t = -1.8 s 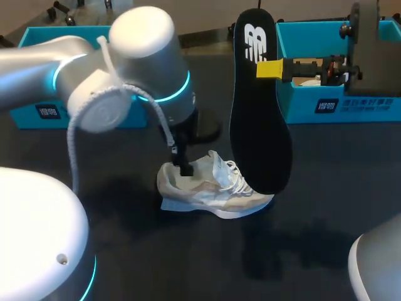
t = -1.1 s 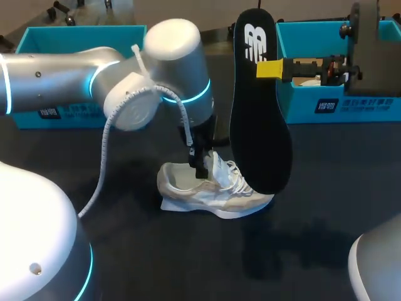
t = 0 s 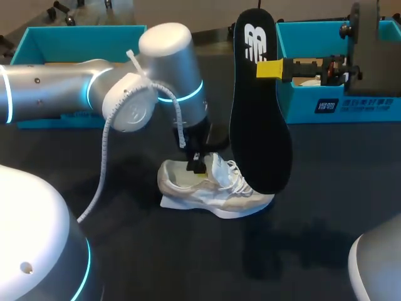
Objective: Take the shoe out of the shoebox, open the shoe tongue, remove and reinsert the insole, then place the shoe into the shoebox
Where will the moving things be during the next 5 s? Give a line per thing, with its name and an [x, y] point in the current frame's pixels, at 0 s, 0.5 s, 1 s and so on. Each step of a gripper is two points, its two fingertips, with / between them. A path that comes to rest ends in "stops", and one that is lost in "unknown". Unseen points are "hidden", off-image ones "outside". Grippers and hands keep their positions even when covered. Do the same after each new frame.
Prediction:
white and beige sneaker: [214, 189] [210, 186] [205, 186] [200, 185] [206, 183] [214, 183] [215, 185] [211, 189] stops
robot's left gripper: [204, 174]/[203, 176] [203, 170]/[202, 171] [204, 164]/[203, 164] [205, 164]/[204, 164] [210, 167]/[208, 167] [224, 168]/[223, 168] [222, 171]/[220, 170] [219, 177]/[218, 177] [224, 181]/[214, 178] [249, 166]/[218, 160] [255, 144]/[220, 143]

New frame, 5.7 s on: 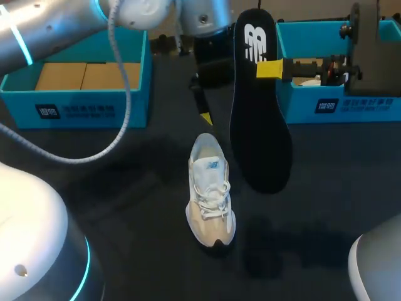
black and blue insole: [260, 107] [260, 107] [260, 107] [276, 101] [287, 92] [293, 85] [290, 78] [288, 72] [279, 65] [266, 58] [255, 60]
robot's left gripper: [250, 115]/[214, 122] [242, 99]/[207, 113] [240, 98]/[207, 115] [233, 82]/[206, 107] [232, 72]/[210, 102] [231, 62]/[215, 96] [229, 56]/[219, 92] [226, 51]/[222, 86] [226, 55]/[224, 87] [235, 55]/[234, 85] [247, 58]/[246, 74]
robot's right gripper: [257, 71]/[257, 71] [257, 71]/[257, 71] [258, 71]/[258, 71] [278, 63]/[278, 63] [300, 56]/[300, 56] [299, 42]/[299, 42] [304, 37]/[304, 38] [295, 36]/[295, 36] [284, 26]/[284, 27] [264, 25]/[264, 26] [252, 26]/[252, 26]

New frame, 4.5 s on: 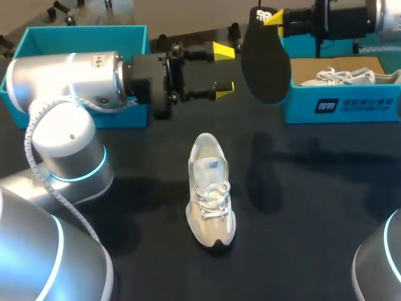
black and blue insole: [266, 58] [255, 60] [250, 59] [243, 58] [229, 59] [222, 62] [221, 63] [221, 63] [222, 68] [220, 71] [216, 70]
robot's left gripper: [235, 55]/[234, 85] [247, 58]/[246, 74] [249, 62]/[249, 67] [245, 62]/[245, 65] [228, 60]/[228, 63] [223, 63]/[223, 65] [221, 63]/[221, 65] [221, 63]/[221, 65] [222, 65]/[222, 67] [220, 68]/[220, 71] [214, 67]/[214, 70]
robot's right gripper: [264, 25]/[264, 26] [252, 26]/[252, 26] [247, 27]/[247, 28] [246, 25]/[248, 46] [268, 40]/[272, 76] [288, 48]/[296, 79] [291, 48]/[298, 79] [309, 58]/[310, 87] [316, 58]/[315, 85] stops

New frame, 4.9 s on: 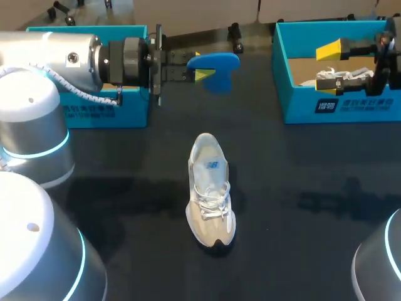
black and blue insole: [216, 70] [218, 71] [218, 71] [221, 78] [226, 83] [228, 91] [231, 96] [236, 98] [239, 98] stops
robot's left gripper: [215, 66]/[215, 69] [218, 65]/[218, 68] [219, 65]/[219, 67] [221, 66]/[222, 66] [227, 63]/[227, 62] [227, 66]/[227, 63] [232, 73]/[232, 71] [237, 75]/[237, 73] [239, 73]/[239, 71] stops
robot's right gripper: [316, 58]/[315, 85] [316, 58]/[315, 85] [316, 58]/[315, 85] [316, 58]/[315, 85] [316, 58]/[315, 85] [316, 58]/[315, 85] [305, 60]/[310, 84] [287, 54]/[305, 78] [268, 43]/[298, 64] [257, 40]/[295, 56] [244, 45]/[289, 54]

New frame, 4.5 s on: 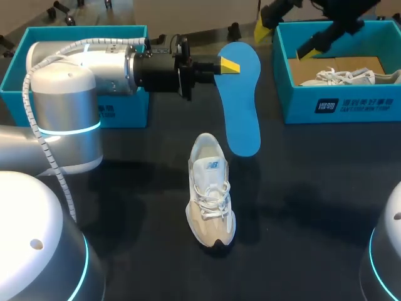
robot's right gripper: [257, 40]/[295, 56] [244, 45]/[289, 54] [236, 47]/[285, 50] [228, 48]/[277, 49] [226, 48]/[276, 47] [226, 48]/[276, 48] [232, 48]/[282, 50] [246, 51]/[295, 57] [262, 53]/[309, 59] [278, 49]/[319, 59] [289, 54]/[324, 68]

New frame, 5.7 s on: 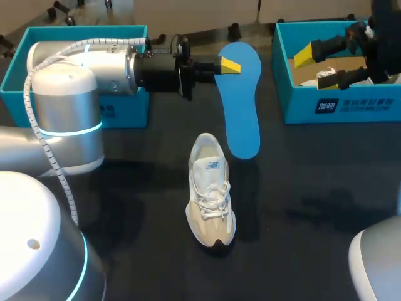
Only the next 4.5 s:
black and blue insole: [239, 97] [239, 97] [239, 97] [239, 97] [239, 97] [239, 97] [239, 91] [232, 75] [228, 62] [225, 57]
robot's left gripper: [240, 71]/[240, 69] [240, 71]/[240, 69] [240, 71]/[240, 69] [239, 71]/[240, 69] [240, 71]/[240, 69] [240, 71]/[240, 69] [240, 73]/[240, 71] [232, 62]/[232, 61] [229, 57]/[229, 58] [225, 57]/[225, 60]
robot's right gripper: [296, 65]/[316, 85] [302, 73]/[310, 95] [308, 74]/[311, 98] [307, 67]/[307, 91] stops

